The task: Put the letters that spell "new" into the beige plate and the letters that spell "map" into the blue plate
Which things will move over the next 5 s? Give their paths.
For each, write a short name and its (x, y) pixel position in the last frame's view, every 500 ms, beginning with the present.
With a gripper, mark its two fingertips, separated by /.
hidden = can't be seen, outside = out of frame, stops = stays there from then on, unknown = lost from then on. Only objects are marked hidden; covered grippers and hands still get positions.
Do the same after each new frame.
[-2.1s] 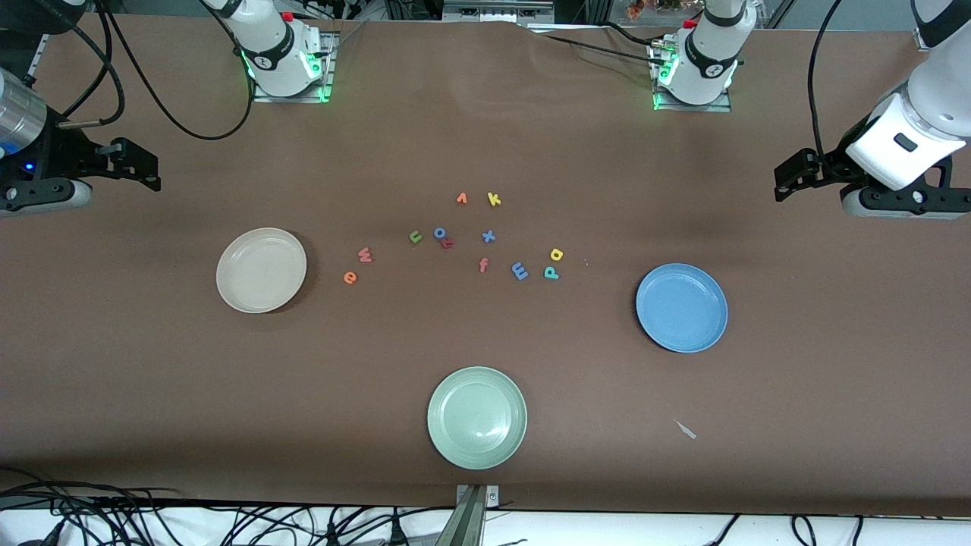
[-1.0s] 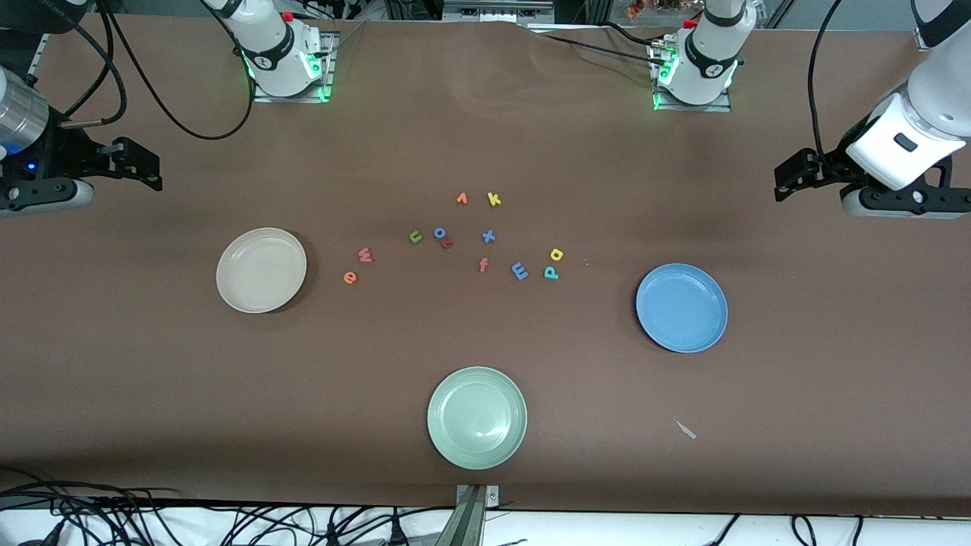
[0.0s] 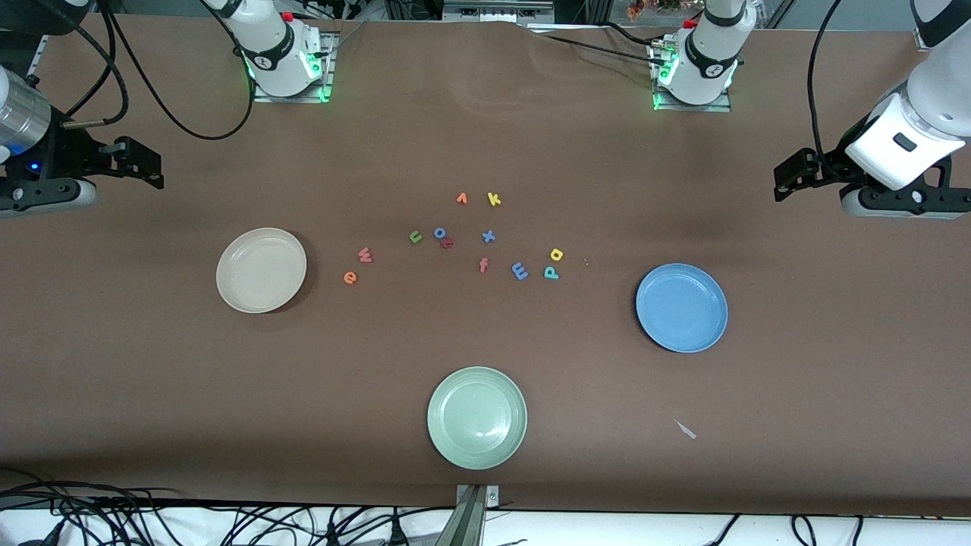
robot's right gripper: (98, 192)/(159, 184) (100, 192)/(162, 184) (101, 192)/(162, 184) (101, 192)/(163, 184) (102, 192)/(163, 184) (102, 192)/(163, 184) (102, 192)/(163, 184) (103, 192)/(164, 184) (103, 192)/(164, 184) (105, 192)/(166, 184) (135, 207)/(191, 198)

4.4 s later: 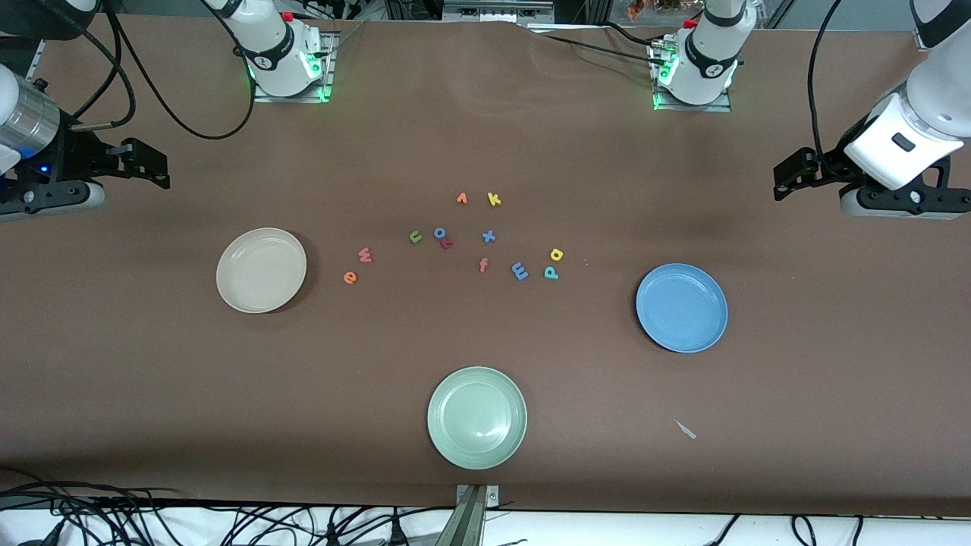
robot's left gripper: (777, 195)/(837, 197) (777, 195)/(837, 197) (736, 204)/(792, 211) (671, 263)/(718, 270) (567, 277)/(610, 272) (540, 284)/(579, 271) (521, 279)/(559, 264) (492, 266)/(524, 252) (503, 273)/(529, 263) (511, 271)/(521, 267) (536, 279)/(547, 274)
robot's right gripper: (105, 192)/(165, 184) (126, 201)/(183, 192) (222, 240)/(272, 234) (288, 258)/(331, 261) (325, 273)/(362, 282) (327, 280)/(363, 290) (336, 279)/(369, 289) (339, 278)/(368, 287) (343, 280)/(365, 287) (349, 284)/(360, 287) (337, 287)/(349, 289)

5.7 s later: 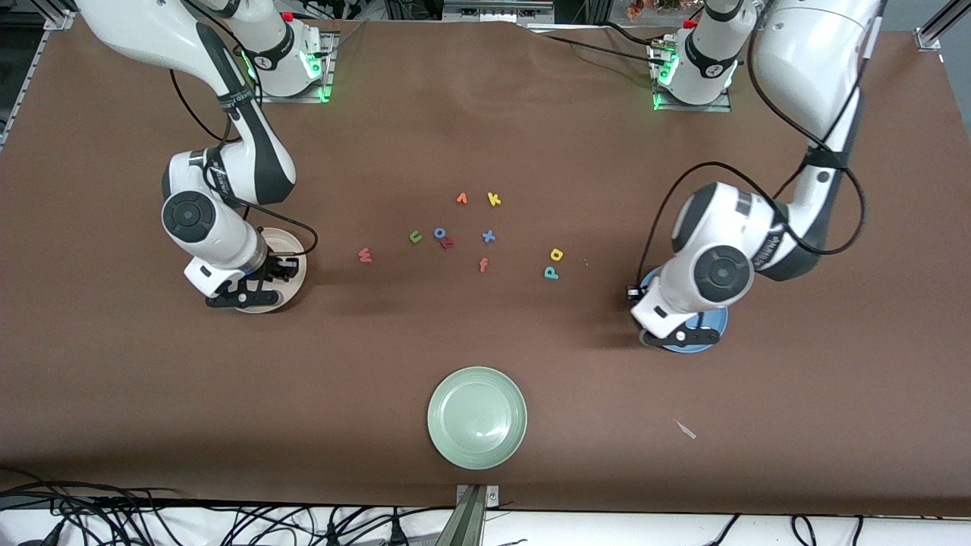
red letter w: (364, 255) (364, 255) (364, 255) (364, 255) (364, 255) (364, 255) hidden hidden hidden (273, 253) (273, 253)
robot's left gripper: (645, 296)/(658, 295) (669, 299)/(681, 300) (659, 300)/(689, 302) (611, 281)/(655, 286) (558, 258)/(600, 262) (539, 250)/(576, 255) (537, 246)/(567, 252) (546, 252)/(569, 257) (552, 254)/(563, 256) (566, 261)/(578, 263) (620, 283)/(633, 287)
robot's right gripper: (271, 279)/(285, 278) (275, 270)/(298, 270) (335, 254)/(360, 258) (348, 254)/(376, 258) (351, 253)/(378, 257) (354, 254)/(378, 257) (360, 257)/(371, 258) (323, 266)/(335, 266) (249, 255)/(262, 253) (242, 242)/(269, 238) (298, 238)/(329, 237)

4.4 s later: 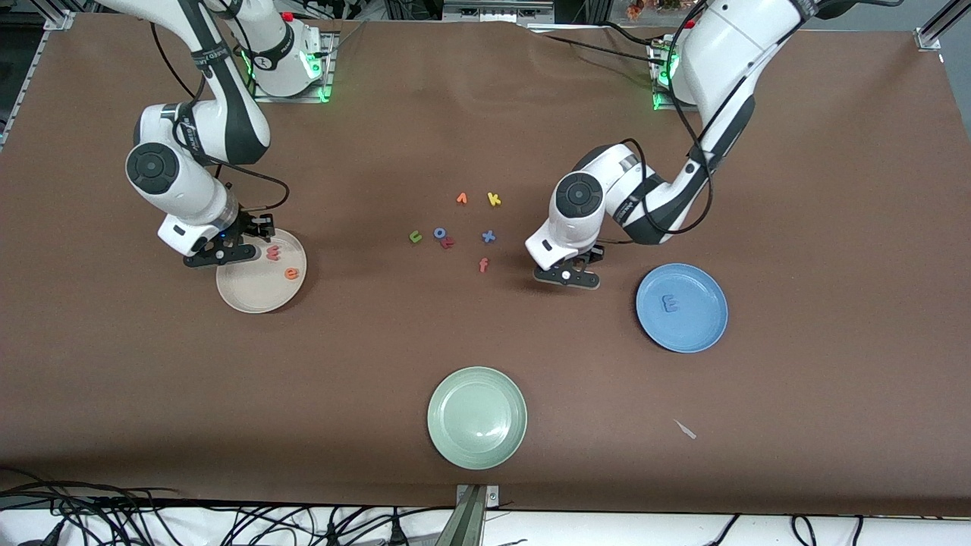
green letter n: (416, 237) hidden hidden hidden (416, 237) (416, 237) (416, 237) hidden hidden hidden (291, 256)
robot's left gripper: (561, 259)/(572, 261) (611, 280)/(624, 283) (661, 295)/(674, 300) (689, 308)/(701, 313) (680, 305)/(710, 317) (624, 296)/(668, 304) (555, 281)/(597, 279) (528, 271)/(567, 273) (532, 266)/(566, 271) (536, 269)/(564, 275) (545, 274)/(559, 277)
robot's right gripper: (243, 242)/(266, 239) (283, 239)/(315, 237) (370, 230)/(400, 234) (401, 229)/(429, 236) (399, 235)/(426, 242) (402, 236)/(425, 242) (410, 238)/(423, 241) (406, 242)/(418, 245) (339, 261)/(353, 261) (253, 248)/(268, 246) (249, 244)/(278, 239)

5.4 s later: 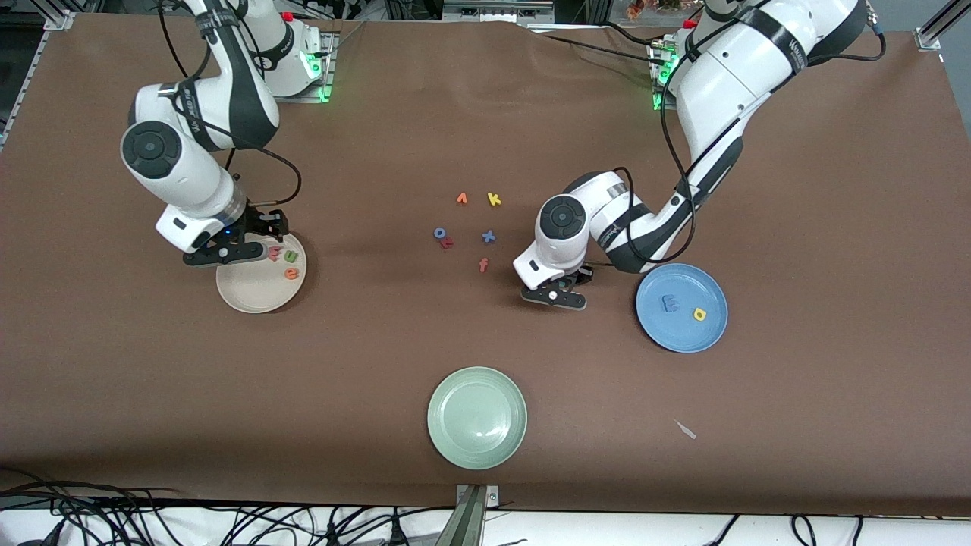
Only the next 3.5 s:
robot's left gripper: (551, 279)/(565, 281) (600, 291)/(616, 295) (668, 306)/(683, 312) (665, 309)/(690, 318) (672, 299)/(720, 312) (717, 274)/(776, 283) (751, 266)/(811, 267) (780, 220)/(840, 217)
robot's right gripper: (244, 243)/(279, 239) (212, 226)/(262, 219) (193, 221)/(250, 213) (159, 221)/(216, 214) (142, 208)/(198, 204) (127, 206)/(183, 204) (122, 207)/(179, 204) (106, 203)/(165, 200)

